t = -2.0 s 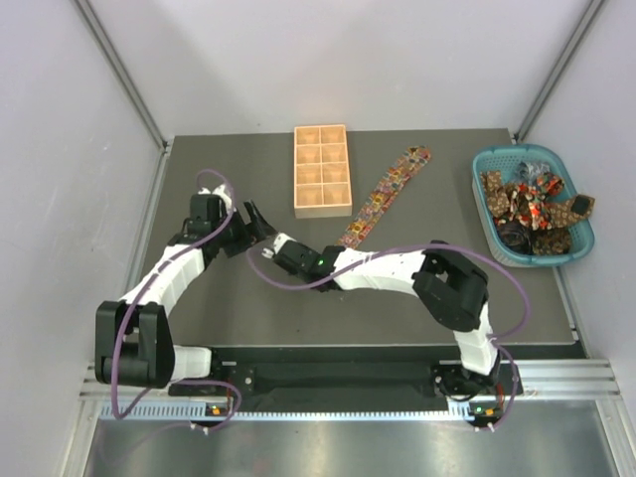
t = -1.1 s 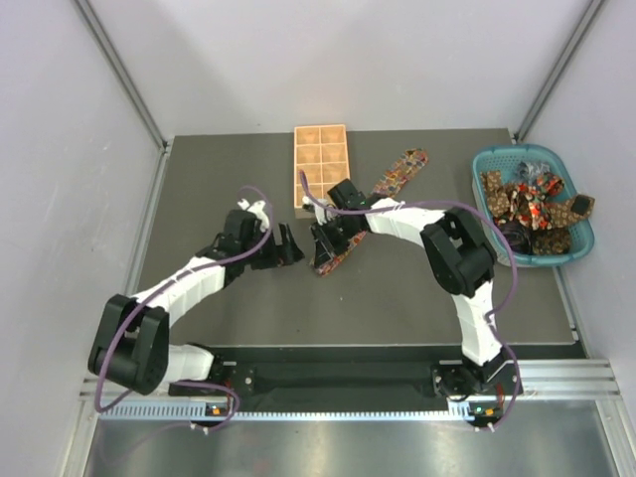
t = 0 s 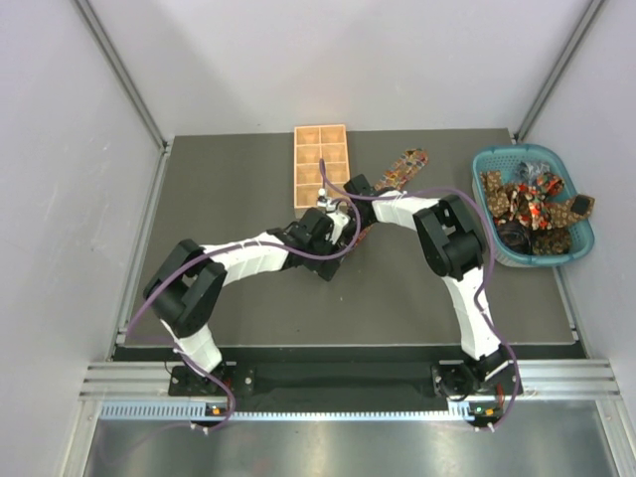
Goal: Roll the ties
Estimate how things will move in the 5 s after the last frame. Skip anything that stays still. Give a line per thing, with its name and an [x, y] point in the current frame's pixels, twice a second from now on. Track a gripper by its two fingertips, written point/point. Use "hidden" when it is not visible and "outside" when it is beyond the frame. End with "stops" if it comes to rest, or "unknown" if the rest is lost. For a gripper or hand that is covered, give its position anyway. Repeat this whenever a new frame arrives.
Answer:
robot's left gripper: [307, 253]/[332, 272] [320, 257]/[336, 271] [323, 258]/[333, 268] [321, 258]/[335, 270] [323, 255]/[340, 270] [323, 258]/[334, 267] [324, 260]/[333, 267] [325, 260]/[333, 267] [322, 257]/[340, 271] [319, 253]/[337, 267] [323, 257]/[333, 265]
robot's right gripper: [320, 262]/[321, 262] [320, 262]/[321, 262] [323, 260]/[327, 260] [327, 259]/[328, 259] [326, 260]/[327, 260] [325, 260]/[328, 260] [326, 256]/[330, 257] [330, 254]/[332, 254] [331, 256]/[331, 256] stops

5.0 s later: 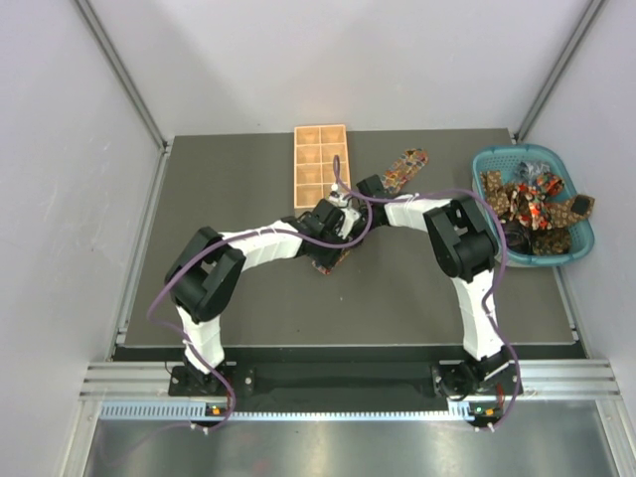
robot's right gripper: [325, 256]/[327, 256] [341, 246]/[349, 246] [361, 218]/[389, 226] [353, 209]/[381, 223] [351, 223]/[374, 236] [353, 221]/[369, 230] [360, 217]/[377, 228] [385, 229]/[408, 238] [351, 285]/[366, 275] [314, 290]/[322, 278] [315, 283]/[322, 270]

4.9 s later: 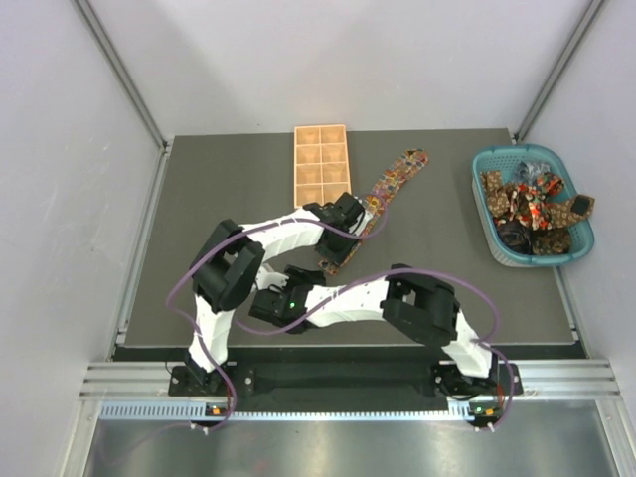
robot's left gripper: [330, 263]/[339, 269] [330, 263]/[338, 269] [330, 263]/[338, 269] [331, 263]/[338, 269] [333, 251]/[353, 264] [271, 225]/[297, 223] [261, 236]/[284, 227] [266, 254]/[288, 245] [293, 261]/[316, 265] [298, 254]/[324, 266] [289, 240]/[318, 251]
robot's right gripper: [314, 285]/[320, 271] [326, 273]/[331, 259] [330, 266]/[333, 257] [332, 262]/[332, 261] [332, 263]/[332, 262] [330, 265]/[330, 264] [324, 272]/[325, 271] [320, 270]/[320, 269] stops

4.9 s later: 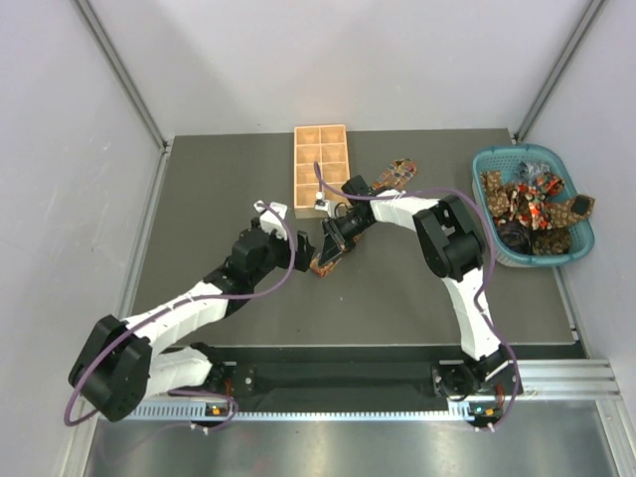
robot's left gripper: [285, 239]/[315, 248] [301, 255]/[326, 270] [309, 257]/[330, 272] [317, 258]/[333, 272] [321, 259]/[331, 268] [322, 261]/[331, 269] stops
robot's right gripper: [321, 266]/[322, 266] [322, 266]/[322, 266] [323, 265]/[324, 265] [323, 264]/[324, 264] [324, 263]/[324, 263] [324, 262]/[327, 261] [325, 257]/[331, 255] [341, 248]/[350, 246] [378, 245]/[390, 243] [359, 283]/[373, 273] [308, 300]/[315, 288]

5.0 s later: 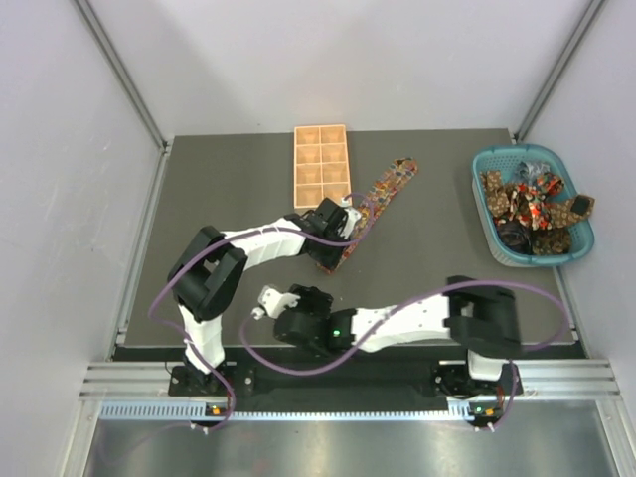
robot's left gripper: [326, 262]/[335, 269] [326, 264]/[335, 270] [326, 266]/[335, 273] [325, 270]/[335, 277] [326, 270]/[335, 277] [319, 266]/[340, 282] [289, 227]/[319, 236] [253, 240]/[278, 229] [258, 249]/[278, 235] [280, 255]/[306, 253] [296, 245]/[324, 253]
robot's right gripper: [306, 300]/[313, 286] [303, 284]/[309, 269] [317, 272]/[322, 257] [324, 272]/[328, 261] [326, 270]/[328, 265] [326, 270]/[328, 265] [326, 269]/[328, 265] [327, 267]/[330, 263] [324, 264]/[327, 261] [323, 259]/[325, 257] [328, 254]/[330, 253]

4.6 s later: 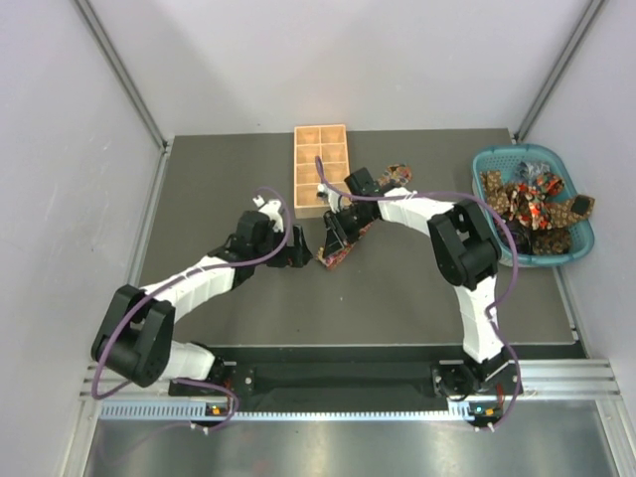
robot's left gripper: [284, 254]/[311, 256] [301, 242]/[329, 252] [310, 243]/[335, 257] [323, 249]/[343, 264] [328, 250]/[339, 259] [321, 248]/[342, 263] [326, 251]/[341, 262] [327, 252]/[338, 260] stops
robot's right gripper: [325, 256]/[327, 255] [329, 253]/[331, 253] [331, 252]/[333, 251] [332, 251]/[334, 250] [332, 250]/[334, 248] [332, 249]/[335, 248] [333, 247]/[335, 246] [334, 246]/[339, 244] [347, 242]/[352, 241] [343, 243]/[348, 242] [338, 250]/[341, 249]

